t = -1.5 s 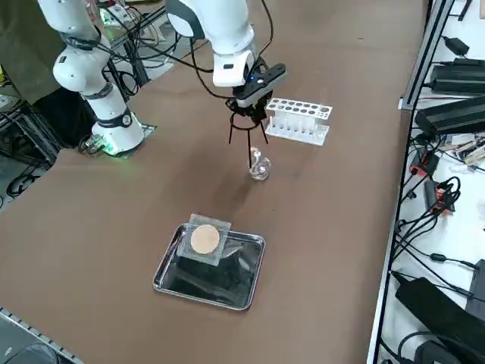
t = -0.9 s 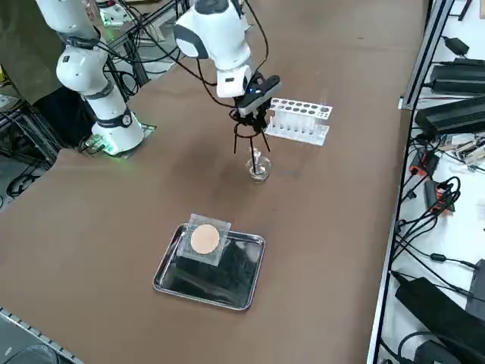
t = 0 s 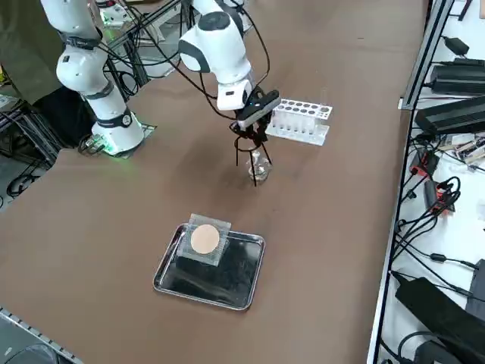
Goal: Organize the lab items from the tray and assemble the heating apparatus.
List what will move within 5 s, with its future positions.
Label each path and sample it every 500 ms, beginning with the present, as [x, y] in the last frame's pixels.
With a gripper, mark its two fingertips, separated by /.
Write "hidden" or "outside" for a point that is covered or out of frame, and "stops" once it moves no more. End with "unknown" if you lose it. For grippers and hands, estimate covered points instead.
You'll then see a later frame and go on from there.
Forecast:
gripper: [260, 144]/[262, 142] [266, 144]/[268, 142] [266, 145]/[269, 143] [265, 147]/[268, 145] [264, 147]/[268, 145] [261, 149]/[269, 144] [255, 150]/[277, 135] [262, 137]/[285, 122] [244, 147]/[268, 132] [205, 192]/[226, 175] [198, 228]/[212, 209]

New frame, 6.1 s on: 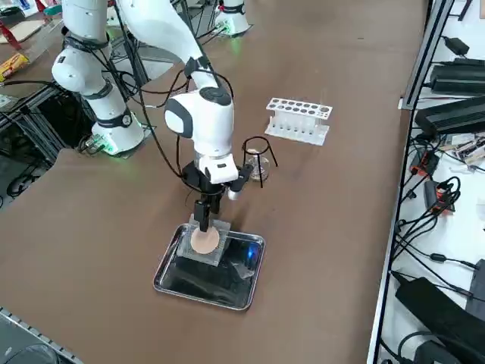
square wire gauze with beige centre: [205, 240] [205, 240] [205, 240] [205, 240] [206, 238] [208, 238] [209, 238] [213, 237] [217, 235] [220, 228] [223, 222]
gripper: [204, 230]/[215, 212] [202, 233]/[214, 216] [202, 233]/[213, 217] [202, 234]/[212, 219] [205, 232]/[212, 222] [207, 230]/[212, 222] [209, 230]/[214, 222] [212, 228]/[215, 224] [218, 222]/[220, 220] [221, 217]/[222, 215] [216, 220]/[217, 219]

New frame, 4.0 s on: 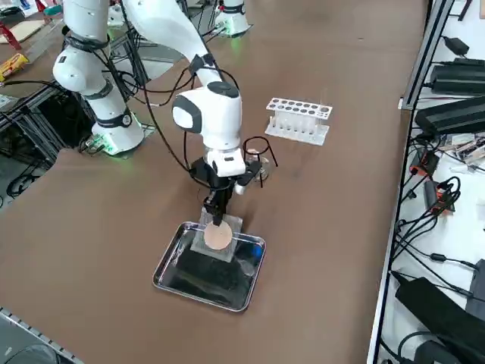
square wire gauze with beige centre: [217, 235] [220, 228] [223, 222] [231, 206] [254, 164] [263, 134] [268, 108] [257, 116] [253, 124] [254, 130] [253, 135]
gripper: [218, 222]/[220, 220] [221, 217]/[222, 215] [216, 220]/[217, 219] [228, 194]/[228, 193] [252, 148]/[252, 148] [265, 114]/[265, 114] [268, 94]/[268, 95] [257, 104]/[257, 104] [255, 111]/[255, 112] [255, 117]/[255, 118] [254, 123]/[254, 124]

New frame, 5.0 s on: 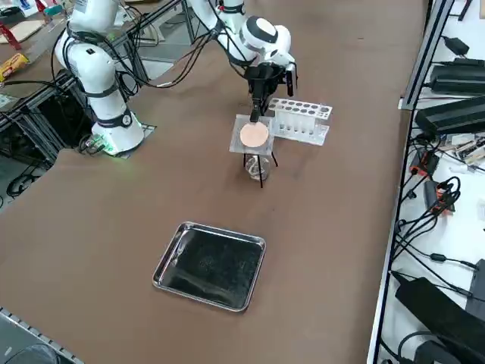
gripper: [254, 123]/[254, 124] [253, 125]/[253, 126] [253, 126]/[253, 127] [253, 129]/[253, 129] [252, 130]/[252, 131] [252, 130]/[253, 132] [252, 125]/[254, 135] [254, 117]/[258, 134] stops

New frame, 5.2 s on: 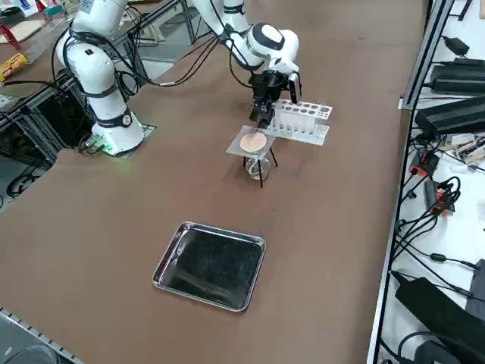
gripper: [252, 120]/[259, 135] [252, 122]/[258, 136] [252, 126]/[259, 139] [255, 125]/[262, 135] [256, 113]/[263, 122] [252, 83]/[260, 89] [242, 53]/[254, 55] [230, 53]/[245, 47] [234, 60]/[251, 47] [239, 44]/[255, 26] [225, 41]/[242, 24]

